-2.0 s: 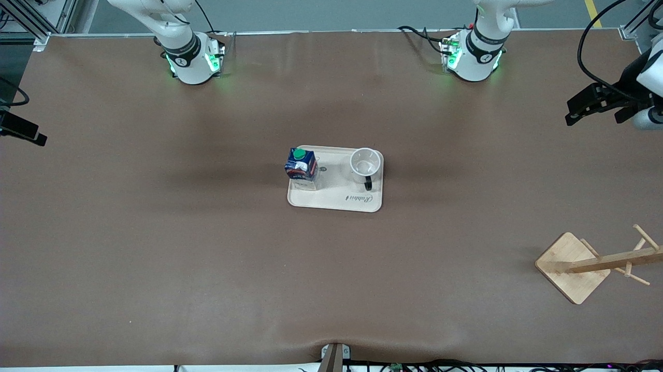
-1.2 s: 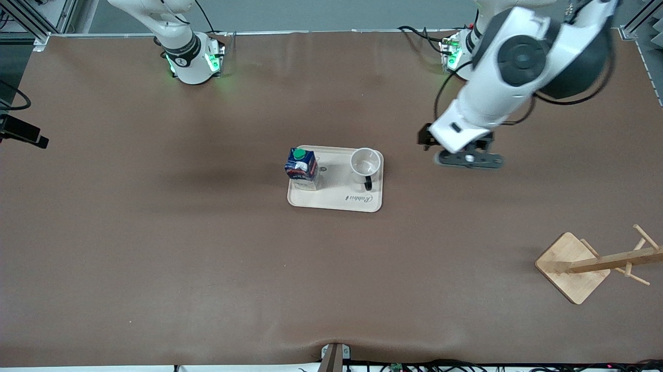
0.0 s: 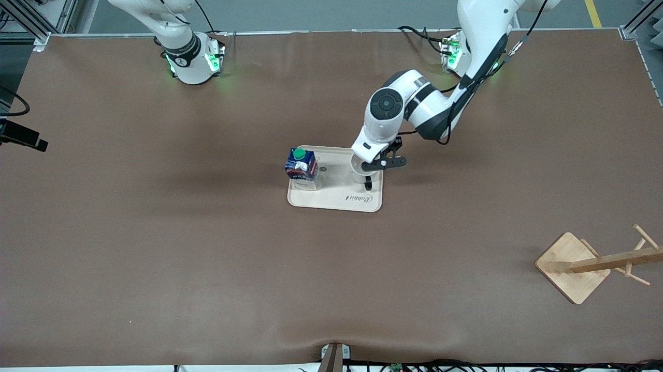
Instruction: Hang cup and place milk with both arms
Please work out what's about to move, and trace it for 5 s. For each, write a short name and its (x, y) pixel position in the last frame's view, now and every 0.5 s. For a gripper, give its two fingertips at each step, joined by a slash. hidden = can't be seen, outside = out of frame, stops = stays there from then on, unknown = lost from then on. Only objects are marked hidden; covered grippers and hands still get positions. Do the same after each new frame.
white smiley mug with black handle: (365, 166) (369, 170) (382, 174) (451, 174) (520, 174) (562, 174) (594, 174) (615, 186) (629, 207) (634, 210) (635, 220)
robot's left gripper: (365, 154)/(383, 152) (370, 158)/(373, 157) (391, 168)/(393, 167) (461, 185)/(463, 184) (543, 176)/(546, 176) (595, 172)/(598, 173) (621, 173)/(624, 173) (645, 196)/(648, 196) (652, 210)/(655, 211) (660, 214)/(662, 215) outside
robot's right gripper: (4, 142)/(45, 147) (4, 142)/(45, 147) (4, 142)/(45, 147) (15, 145)/(55, 149) (22, 173)/(62, 176) (55, 200)/(91, 200) (72, 207)/(106, 207) (132, 199)/(162, 197) (188, 175)/(219, 180) (245, 157)/(278, 160) (262, 152)/(293, 157)

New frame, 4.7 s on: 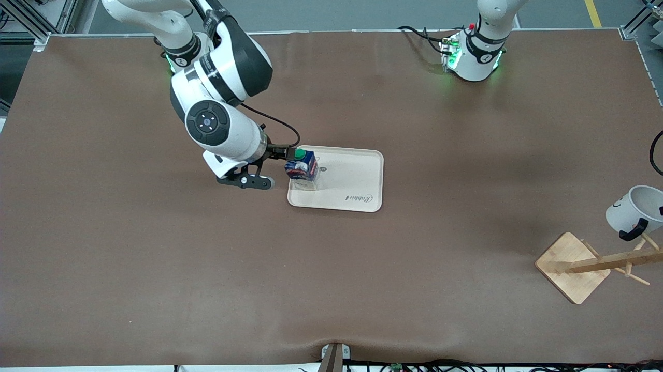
white smiley mug with black handle: (636, 212) (635, 225) (628, 233) (621, 241) stops
blue and white milk carton: (302, 169) (302, 169) (303, 170) (303, 170) (296, 170) (266, 178) (192, 196) (146, 204) (133, 204) (121, 204) (117, 204)
robot's left gripper: (662, 217)/outside outside (646, 222)/outside (612, 190)/(648, 187) (574, 178)/(614, 176) (563, 175)/(609, 174) (554, 159)/(602, 159) (559, 132)/(605, 133) (553, 121)/(597, 122) (555, 121)/(600, 122) (560, 122)/(605, 123)
robot's right gripper: (255, 152)/(286, 156) (267, 153)/(298, 158) (282, 151)/(312, 157) (287, 151)/(314, 160) (283, 155)/(301, 162) (258, 155)/(275, 163) (161, 186)/(178, 190) (100, 197)/(117, 199) (89, 198)/(107, 200) stops

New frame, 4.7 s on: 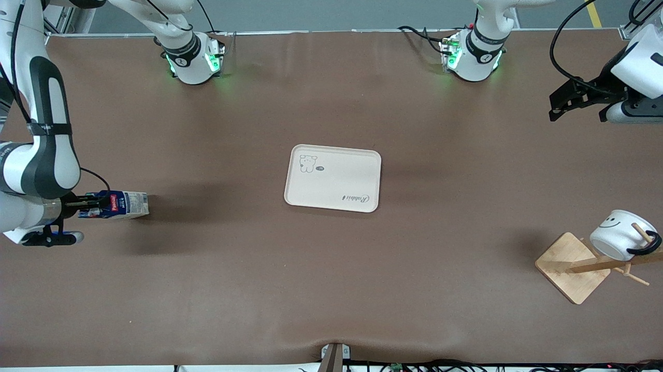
robot's left gripper: (555, 121)/(600, 122) (567, 124)/(613, 124) (571, 127)/(617, 126) (585, 129)/(631, 126) (589, 129)/(635, 126) (589, 129)/(635, 125) (589, 128)/(635, 125) (589, 128)/(634, 125) (587, 126)/(633, 123) (588, 120)/(633, 117) (573, 120)/(617, 118)
robot's right gripper: (88, 200)/(107, 200) (90, 198)/(108, 198) (90, 197)/(108, 198) (89, 196)/(110, 197) (86, 195)/(116, 196) (83, 200)/(113, 201) (71, 210)/(103, 211) (54, 227)/(91, 225) (47, 230)/(85, 229) (11, 202)/(54, 198) outside/(41, 156)

